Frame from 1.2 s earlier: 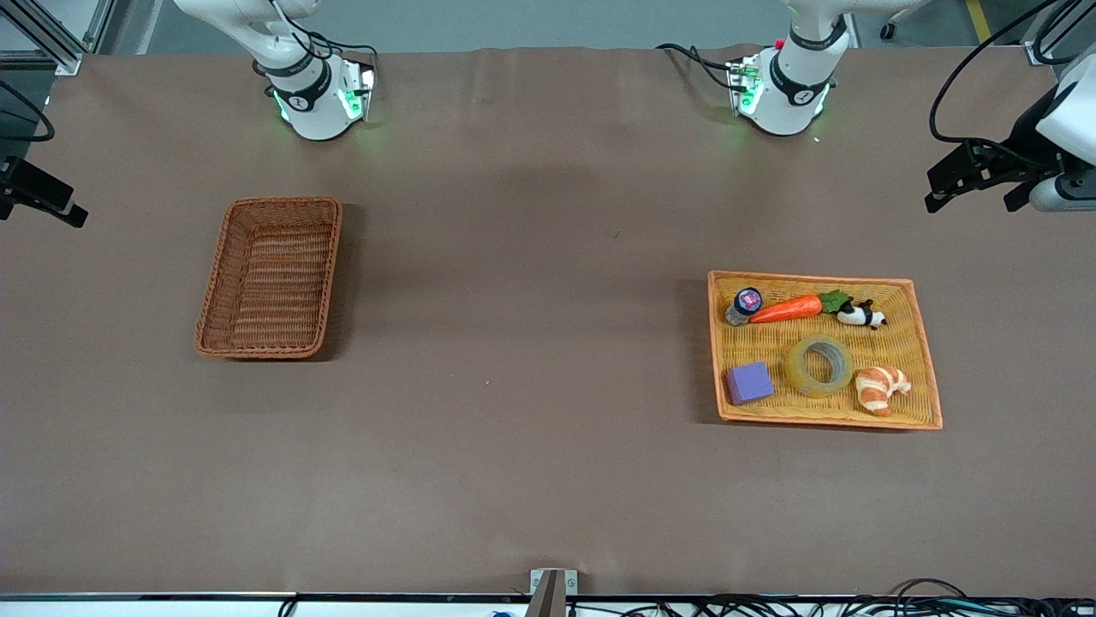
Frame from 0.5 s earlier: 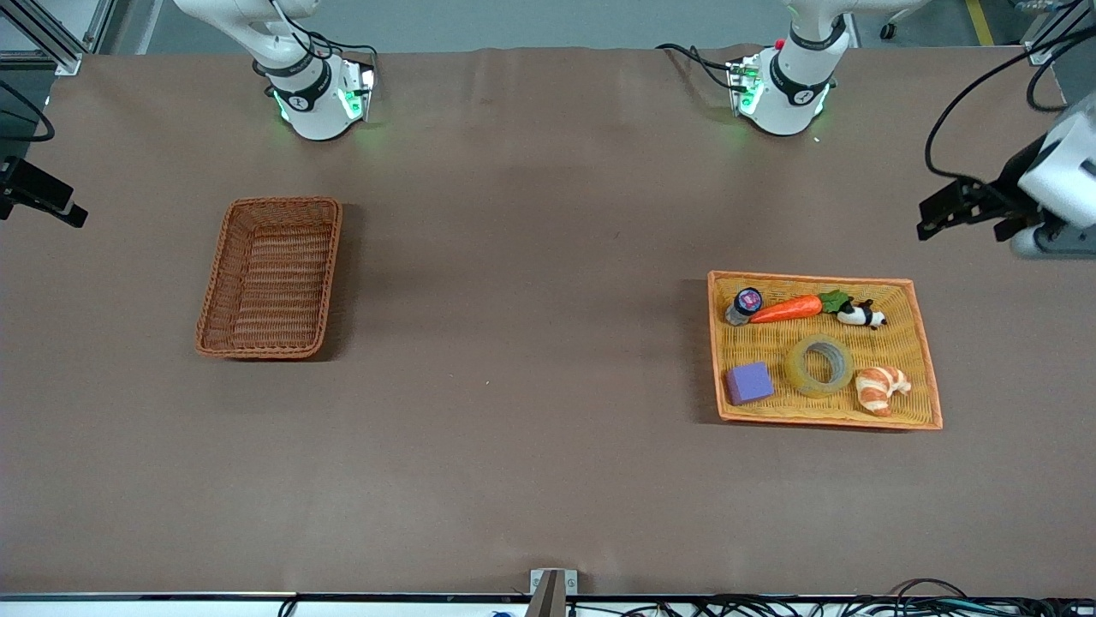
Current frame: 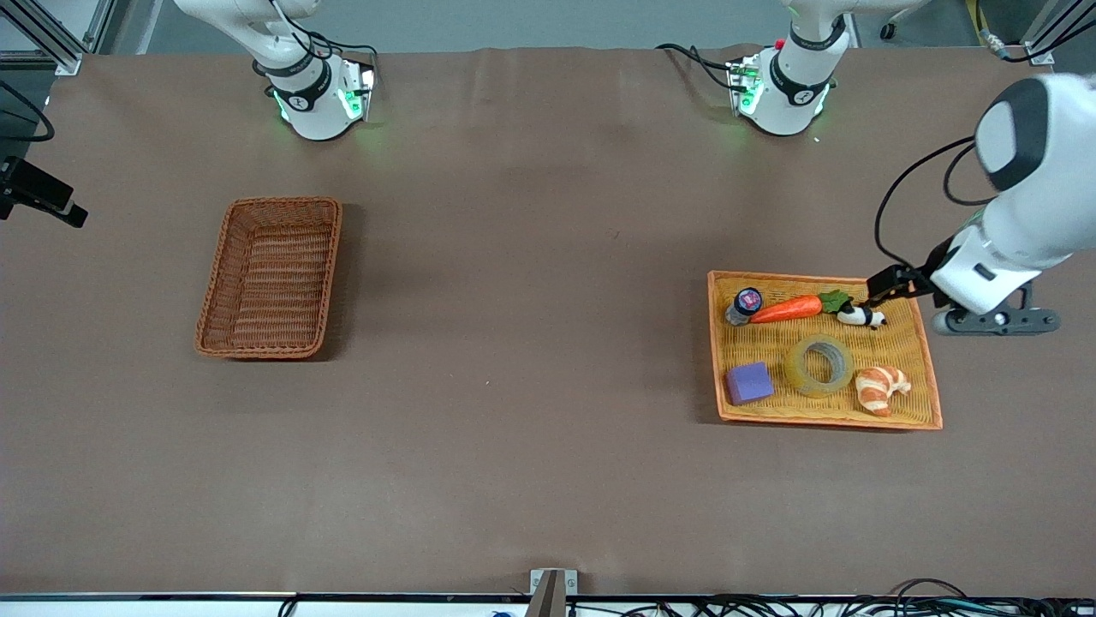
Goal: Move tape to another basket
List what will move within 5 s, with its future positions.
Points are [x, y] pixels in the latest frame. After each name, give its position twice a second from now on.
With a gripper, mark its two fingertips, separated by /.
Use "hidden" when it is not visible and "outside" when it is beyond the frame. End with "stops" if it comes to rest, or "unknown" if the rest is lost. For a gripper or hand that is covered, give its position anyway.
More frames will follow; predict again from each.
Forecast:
yellowish tape roll: [819, 365] [819, 365] [819, 365] [819, 364] [799, 352] [702, 330] [552, 324] stops
robot's left gripper: [874, 301]/[934, 301] [845, 344]/[896, 343] [830, 368]/[874, 370] [828, 364]/[852, 365] [840, 352]/[852, 353] [727, 330]/[739, 329] [572, 314]/[582, 311] [530, 298]/[547, 292] [576, 346]/[622, 325] [758, 368]/[813, 339] [901, 310]/[973, 291]
robot's right gripper: [11, 213]/[81, 220] [11, 211]/[81, 219] [11, 211]/[80, 219] [11, 211]/[80, 219] [11, 211]/[80, 219] [11, 211]/[80, 219] [11, 211]/[80, 219] [11, 211]/[80, 219] [14, 212]/[83, 219] [214, 256]/[279, 254] [430, 313]/[483, 309]

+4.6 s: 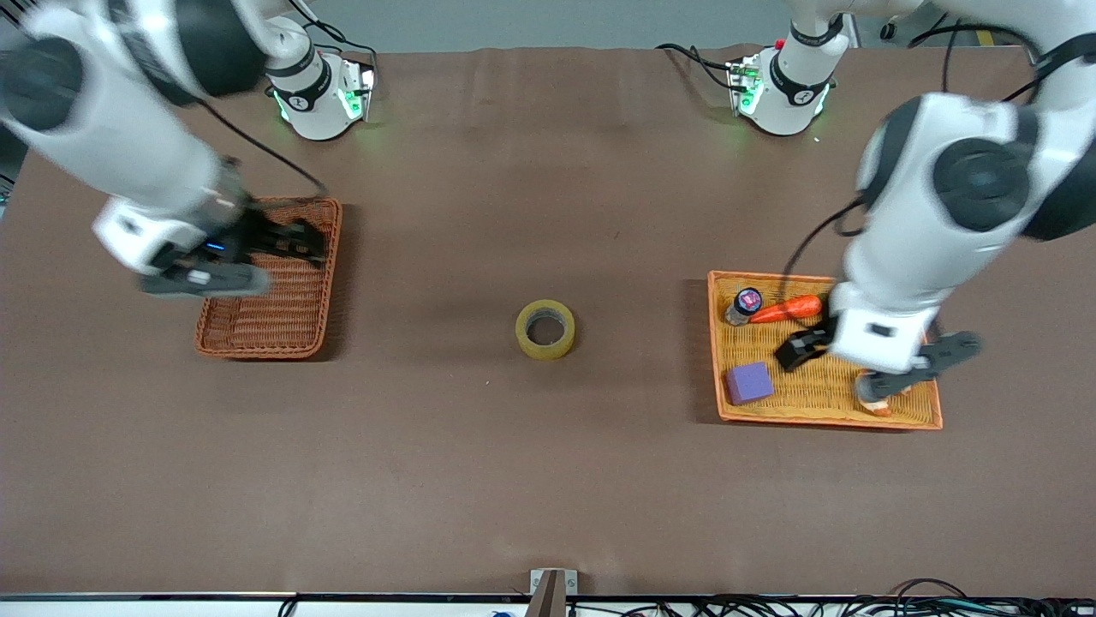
yellowish tape roll: [545, 329] [545, 329] [545, 329] [545, 329] [494, 320] [376, 301] [286, 276] [268, 259] [276, 264] [283, 270] [284, 271]
robot's left gripper: [792, 364]/[849, 337] [905, 299]/[978, 281] [949, 255]/[1025, 242] [969, 223]/[1042, 213] [948, 222]/[1021, 215] [933, 222]/[1006, 216] [929, 225]/[1001, 219] [926, 225]/[998, 219] [919, 223]/[992, 219] [910, 222]/[983, 219] [910, 222]/[983, 219]
robot's right gripper: [256, 267]/[320, 263] [447, 317]/[498, 312] [487, 331]/[533, 327] [508, 333]/[543, 329] [515, 334]/[525, 333] [415, 323]/[427, 324] [231, 280]/[242, 279] [247, 267]/[257, 265] [244, 274]/[254, 272] [247, 281]/[269, 277] [147, 286]/[201, 279]

